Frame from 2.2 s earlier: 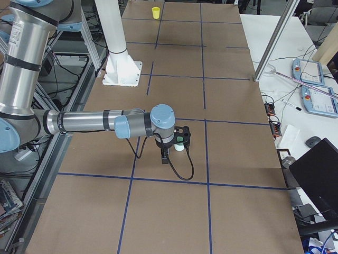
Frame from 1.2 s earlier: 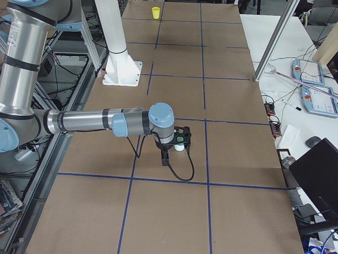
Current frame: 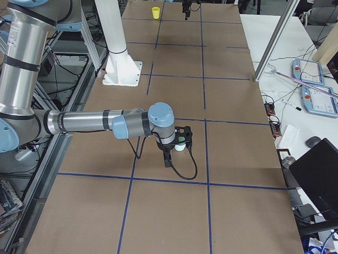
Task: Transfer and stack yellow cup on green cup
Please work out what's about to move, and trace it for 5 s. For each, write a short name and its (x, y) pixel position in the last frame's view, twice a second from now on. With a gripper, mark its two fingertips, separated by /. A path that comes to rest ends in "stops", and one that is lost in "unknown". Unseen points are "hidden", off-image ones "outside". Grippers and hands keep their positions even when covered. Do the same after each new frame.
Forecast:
robot's left gripper: (182, 17)/(184, 23) (177, 24)/(184, 30) (166, 22)/(175, 25) (159, 17)/(168, 18) (156, 17)/(165, 17) (153, 20)/(161, 20) (152, 20)/(160, 20) (151, 15)/(157, 15) (152, 10)/(158, 11) (164, 7)/(170, 9) (179, 12)/(185, 15)
robot's right gripper: (169, 146)/(170, 164) (169, 146)/(170, 163) (169, 146)/(170, 164) (168, 146)/(169, 164) (168, 146)/(169, 163) (168, 146)/(169, 163) (168, 146)/(169, 163) (168, 145)/(170, 162) (169, 143)/(171, 160) (168, 141)/(170, 158) (166, 139)/(168, 156)

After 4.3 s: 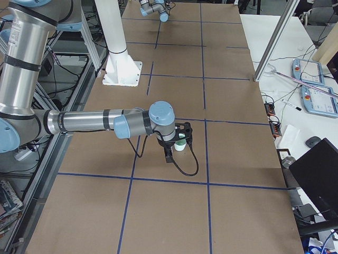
yellow cup: hidden hidden (196, 17) (199, 22) (203, 30) (193, 40) (182, 50) hidden hidden hidden hidden
robot's left gripper: (159, 7)/(165, 9) (174, 9)/(180, 12) (189, 17)/(194, 21) (200, 25)/(204, 29) (204, 33)/(205, 38) (195, 48)/(191, 53) (185, 56)/(178, 60) (181, 58)/(173, 61) (177, 59)/(169, 61) (171, 62)/(163, 64) (170, 63)/(162, 64)
robot's right gripper: (169, 142)/(170, 159) (166, 139)/(168, 157) (167, 136)/(170, 153) (168, 130)/(173, 146) (172, 121)/(176, 136) (178, 107)/(180, 122) (181, 80)/(181, 94) (174, 59)/(173, 71) (171, 54)/(169, 67) (172, 52)/(170, 65) (168, 53)/(166, 65)

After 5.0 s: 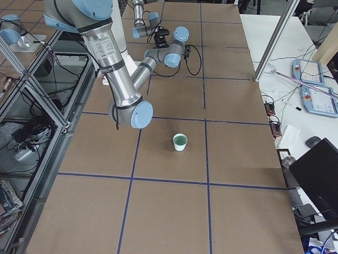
yellow cup: hidden hidden hidden hidden hidden (180, 72) (187, 87) (198, 111) (194, 121) (189, 128) (183, 135)
robot's left gripper: (170, 63)/(162, 64) (170, 62)/(161, 64) (170, 62)/(161, 63) (170, 60)/(159, 62) (170, 60)/(159, 62) (170, 60)/(159, 62) (172, 60)/(160, 62) (175, 59)/(165, 62) (182, 59)/(174, 62) (184, 59)/(177, 63) (184, 59)/(177, 63)
robot's right gripper: (168, 53)/(166, 65) (166, 54)/(164, 66) (165, 59)/(164, 63) (165, 61)/(165, 61) (167, 65)/(167, 65) (173, 73)/(173, 73) (186, 90)/(186, 91) (195, 115)/(195, 116) (190, 132)/(190, 132) (184, 137)/(184, 137) (180, 140)/(180, 141)

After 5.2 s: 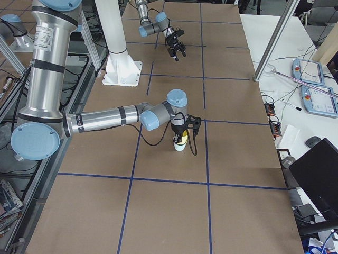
robot's left gripper: (184, 59)/(177, 63) (186, 58)/(179, 63) (196, 49)/(191, 55) (204, 26)/(201, 33) (203, 3)/(199, 8) outside/(188, 1) outside outside stops
robot's right gripper: (180, 141)/(180, 141) (182, 135)/(179, 145) (187, 133)/(183, 149) (189, 151)/(188, 169) (187, 155)/(186, 173) (186, 151)/(186, 169) stops

